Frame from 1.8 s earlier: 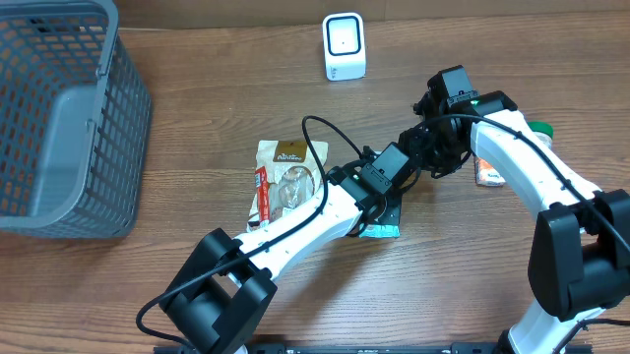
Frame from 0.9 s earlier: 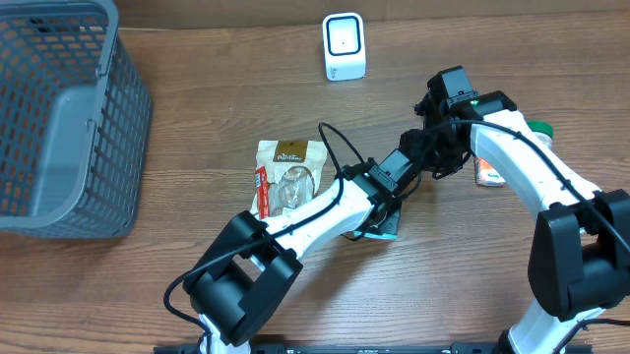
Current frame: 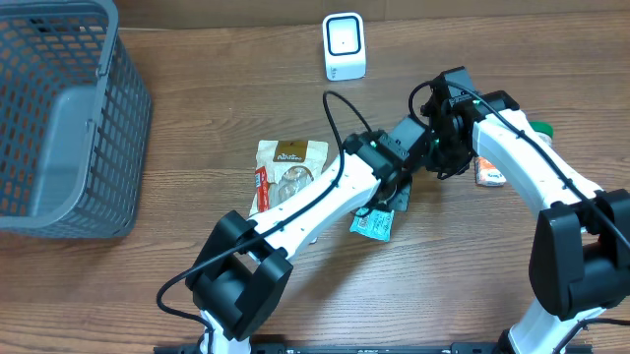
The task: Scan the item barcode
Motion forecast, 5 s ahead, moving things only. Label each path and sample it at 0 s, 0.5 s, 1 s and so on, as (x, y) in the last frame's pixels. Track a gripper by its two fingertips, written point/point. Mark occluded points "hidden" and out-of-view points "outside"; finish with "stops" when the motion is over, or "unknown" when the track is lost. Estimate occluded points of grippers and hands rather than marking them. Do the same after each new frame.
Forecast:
teal packet: (378, 210) (379, 206) (376, 199) (368, 191) (366, 190) (366, 190) (366, 190) (366, 190) (366, 190) (363, 189) (361, 188)
robot's left gripper: (386, 203)/(386, 203) (385, 226)/(385, 226) (364, 210)/(364, 210) (353, 189)/(354, 189) (343, 187)/(343, 187) (341, 195)/(341, 195) stops
robot's right gripper: (404, 165)/(430, 168) (422, 158)/(449, 162) (421, 159)/(448, 164) (412, 160)/(439, 166) (398, 165)/(426, 169) (392, 165)/(419, 168) (392, 166)/(419, 168) (386, 178)/(413, 182) (378, 181)/(402, 186) (363, 183)/(383, 188) (362, 185)/(369, 187)

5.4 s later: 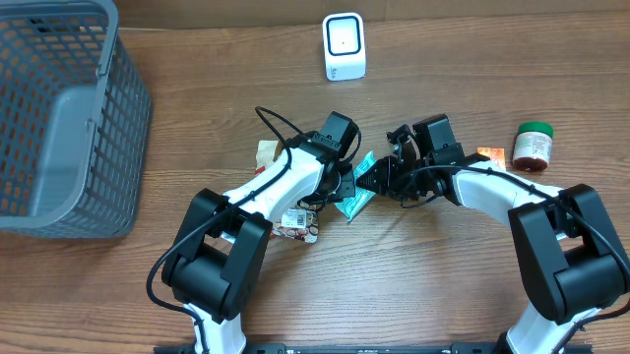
teal packet: (358, 187) (358, 186) (367, 171) (378, 123) (386, 60) (374, 33) hidden hidden hidden hidden hidden
robot's left gripper: (337, 196)/(337, 196) (334, 200)/(337, 199) (284, 132)/(290, 131) (183, 129)/(202, 120) (153, 137)/(199, 114) stops
robot's right gripper: (358, 185)/(367, 188) (361, 188)/(363, 188) (376, 170)/(377, 170) (394, 127)/(397, 125) (396, 64)/(398, 61) (378, 40)/(380, 37) (345, 14)/(347, 11) (344, 12)/(346, 9) (344, 24)/(345, 21) (346, 29)/(347, 26) (344, 43)/(345, 40)

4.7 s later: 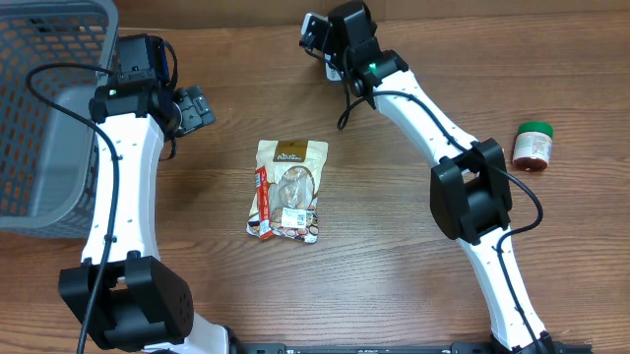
teal packet: hidden hidden hidden hidden hidden (436, 133) (437, 189) (441, 196) (441, 196) (441, 196) (464, 203)
robot's right gripper: (344, 33)/(345, 30) (344, 46)/(345, 43) (341, 31)/(342, 28) (345, 33)/(346, 30) (393, 41)/(395, 38) (436, 130)/(438, 128) (436, 187)/(438, 186) (439, 177)/(467, 164) (411, 168)/(411, 168) (407, 193)/(410, 192) (439, 190)/(444, 189)

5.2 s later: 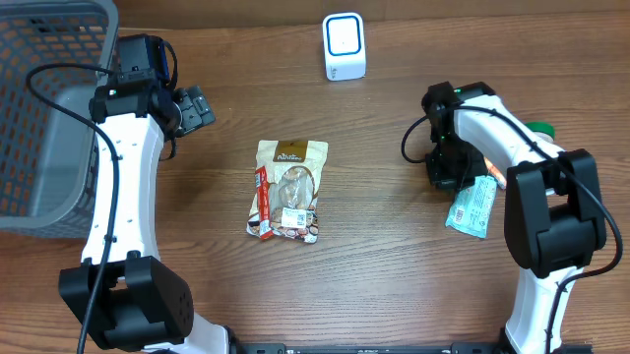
teal packet: (471, 206) (474, 204) (485, 202) (486, 192) stops
small orange packet: (500, 168) (499, 168) (505, 171) (511, 168) (513, 167) hidden (513, 167) stops
robot's right gripper: (449, 193)/(455, 192) (446, 223)/(453, 222) (459, 219)/(468, 218) (457, 198)/(466, 198) (449, 169)/(460, 168) (360, 158)/(372, 158) (257, 193)/(270, 185) (250, 198)/(264, 190) (259, 194)/(275, 185) (241, 200)/(282, 179) (252, 189)/(260, 185)

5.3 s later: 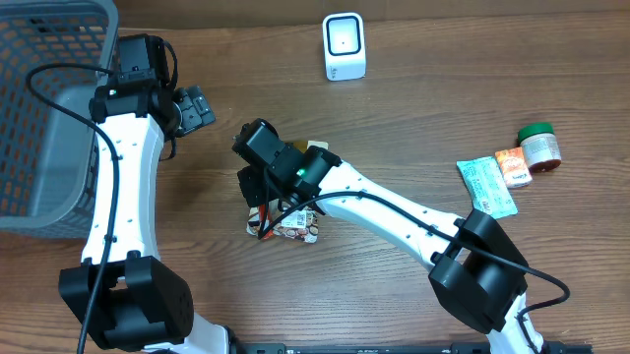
red stick sachet: (263, 203) (263, 203) (263, 203) (262, 211) (262, 212) (269, 193) (286, 191) (292, 197) (291, 202) (292, 203) (296, 207)
robot's right gripper: (248, 186)/(255, 183) (253, 196)/(266, 191) (256, 200)/(270, 196) (252, 214)/(266, 209) (261, 213)/(261, 213) (270, 191)/(270, 191) (296, 183)/(296, 183) (296, 200)/(296, 200) (287, 205)/(295, 202) (291, 202)/(304, 198) (307, 215)/(321, 210)

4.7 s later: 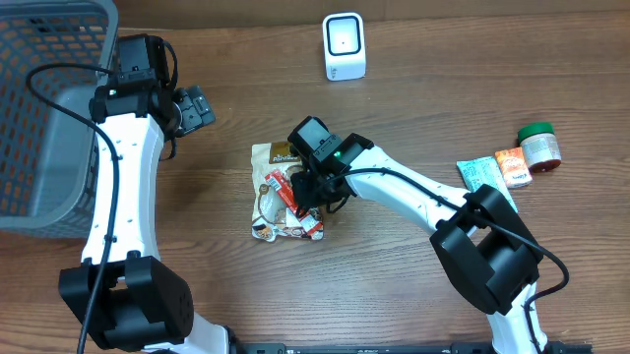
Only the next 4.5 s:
red stick sachet: (293, 203) (298, 209) (298, 209) (298, 209) (298, 209) (297, 206) (294, 197) (295, 200) (310, 187) (312, 183)
robot's left gripper: (153, 137)/(198, 114) (153, 137)/(198, 114) (153, 137)/(198, 114) (153, 137)/(198, 114) (153, 137)/(198, 114) (153, 137)/(198, 114) (153, 137)/(198, 114) (153, 137)/(198, 114) (150, 124)/(196, 100) (217, 126)/(256, 108)
robot's right gripper: (297, 204)/(310, 200) (307, 219)/(320, 215) (304, 221)/(318, 216) (304, 229)/(317, 224) (304, 232)/(318, 226) (309, 236)/(312, 235) (307, 229)/(307, 229) (311, 230)/(311, 230) (315, 219)/(315, 219) (323, 212)/(323, 212)

